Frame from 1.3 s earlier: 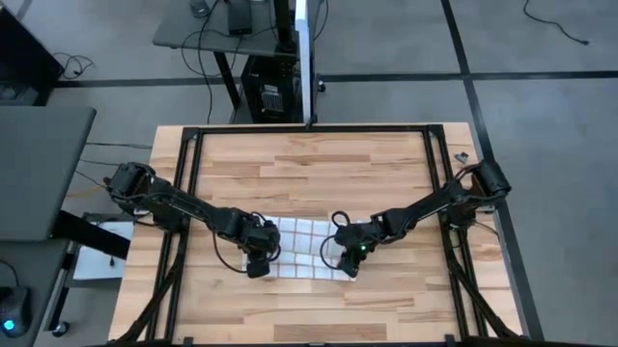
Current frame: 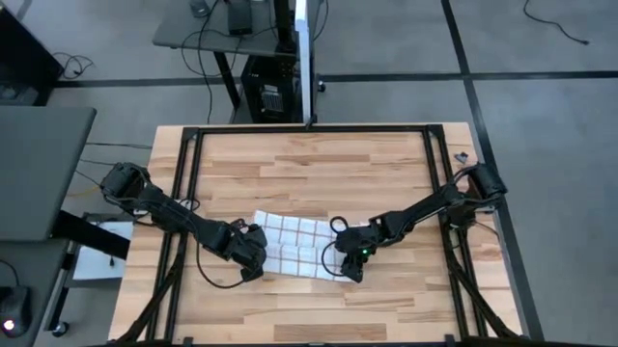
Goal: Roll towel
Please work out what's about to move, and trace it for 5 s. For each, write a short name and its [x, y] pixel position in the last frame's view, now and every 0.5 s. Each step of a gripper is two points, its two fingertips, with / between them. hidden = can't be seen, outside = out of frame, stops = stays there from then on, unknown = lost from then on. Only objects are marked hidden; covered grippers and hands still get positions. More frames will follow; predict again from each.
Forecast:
robot's left gripper: [255, 250]/[257, 256] [278, 253]/[280, 260] [286, 241]/[286, 252] [291, 235]/[293, 246] [314, 221]/[317, 231] [318, 224]/[318, 233] [319, 219]/[320, 228] [322, 224]/[322, 234] stops
robot's right gripper: [342, 273]/[343, 269] [342, 272]/[341, 269] [347, 274]/[344, 265] [350, 253]/[354, 240] [342, 252]/[350, 247] [340, 254]/[349, 251] [338, 249]/[347, 247] [339, 248]/[348, 247] [338, 248]/[347, 247] [338, 253]/[348, 252] [337, 258]/[346, 256]

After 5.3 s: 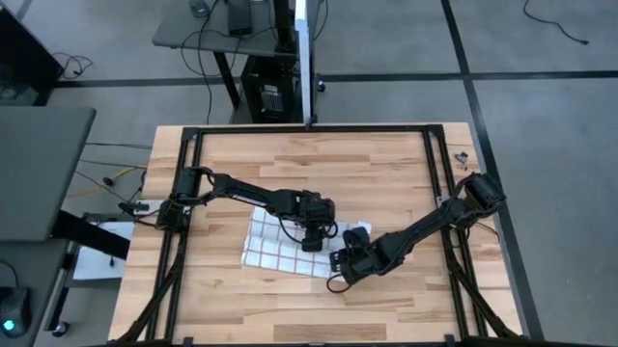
robot's left gripper: [323, 223]/[323, 232] [325, 218]/[324, 228] [313, 218]/[310, 232] [266, 268]/[264, 283] [251, 271]/[250, 284] [255, 264]/[255, 276] [257, 258]/[257, 270] [257, 259]/[258, 270] [257, 258]/[258, 270] [258, 258]/[258, 269] [257, 258]/[258, 265]
robot's right gripper: [339, 257]/[348, 255] [336, 256]/[343, 248] [340, 262]/[344, 245] [347, 290]/[345, 270] [337, 289]/[338, 270] [334, 292]/[335, 274] [333, 287]/[333, 269] [334, 284]/[335, 266] [336, 282]/[337, 264] [336, 279]/[337, 262] [337, 275]/[339, 265]

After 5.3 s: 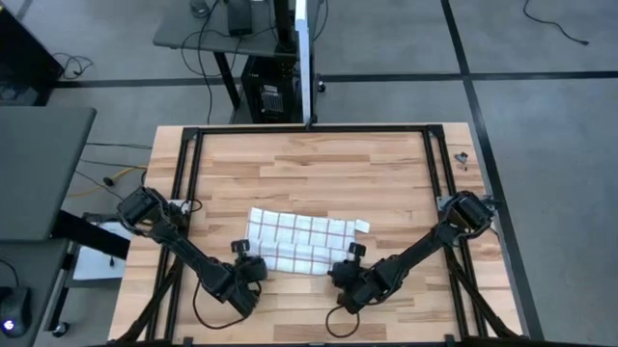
white checkered towel: [300, 244] [298, 280] [301, 285] [306, 283] [308, 283] [309, 283] [309, 283] [309, 283] [309, 283] [311, 280] [319, 263]
robot's left gripper: [257, 267]/[257, 268] [250, 305]/[250, 305] [252, 290]/[252, 290] [259, 276]/[259, 276] [263, 275]/[263, 277] [264, 260]/[264, 265] [258, 271]/[258, 277] [258, 266]/[258, 275] [260, 272]/[259, 280] [264, 268]/[263, 268] [271, 243]/[271, 243]
robot's right gripper: [337, 270]/[337, 269] [342, 312]/[342, 312] [343, 305]/[343, 305] [347, 296]/[347, 296] [347, 297]/[350, 292] [349, 284]/[351, 276] [345, 301]/[345, 296] [351, 294]/[354, 282] [350, 296]/[353, 285] [352, 291]/[352, 291] [358, 276]/[358, 275]

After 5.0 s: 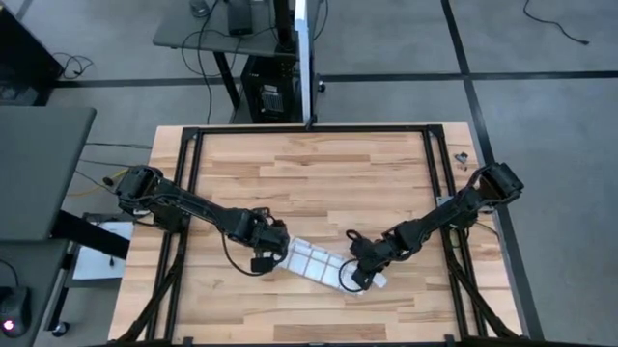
white checkered towel: [319, 263] [319, 263] [317, 262] [314, 248] [314, 230] [315, 220] stops
robot's left gripper: [271, 243]/[271, 243] [271, 231]/[270, 238] [273, 262]/[272, 268] [281, 252]/[282, 257] [277, 236]/[279, 241] [274, 216]/[275, 221] [237, 188]/[237, 189] [234, 191]/[234, 192] [240, 194]/[240, 195] [239, 201]/[239, 203] [245, 205]/[244, 206]
robot's right gripper: [358, 276]/[358, 275] [354, 274]/[359, 268] [336, 286]/[339, 279] [350, 280]/[353, 273] [359, 238]/[362, 232] [354, 228]/[354, 224] [388, 200]/[387, 198] [379, 202]/[380, 199] [383, 205]/[383, 202] [389, 191]/[389, 189] [386, 196]/[386, 193]

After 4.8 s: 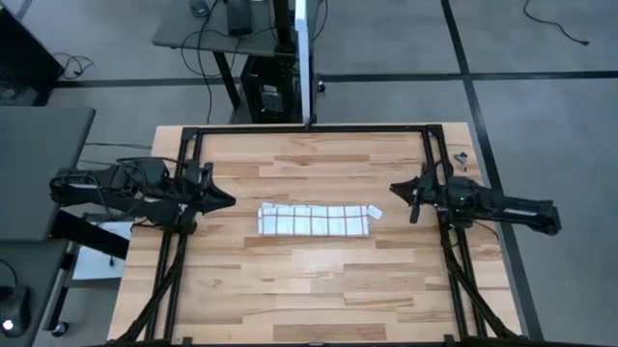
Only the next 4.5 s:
robot's left gripper: [238, 202]/[237, 203] [250, 208]/[250, 209] [250, 208]/[250, 210] [257, 208]/[257, 209] [244, 228]/[244, 230] [242, 215]/[242, 216] stops
robot's right gripper: [390, 188]/[391, 185] [384, 200]/[383, 198] stops

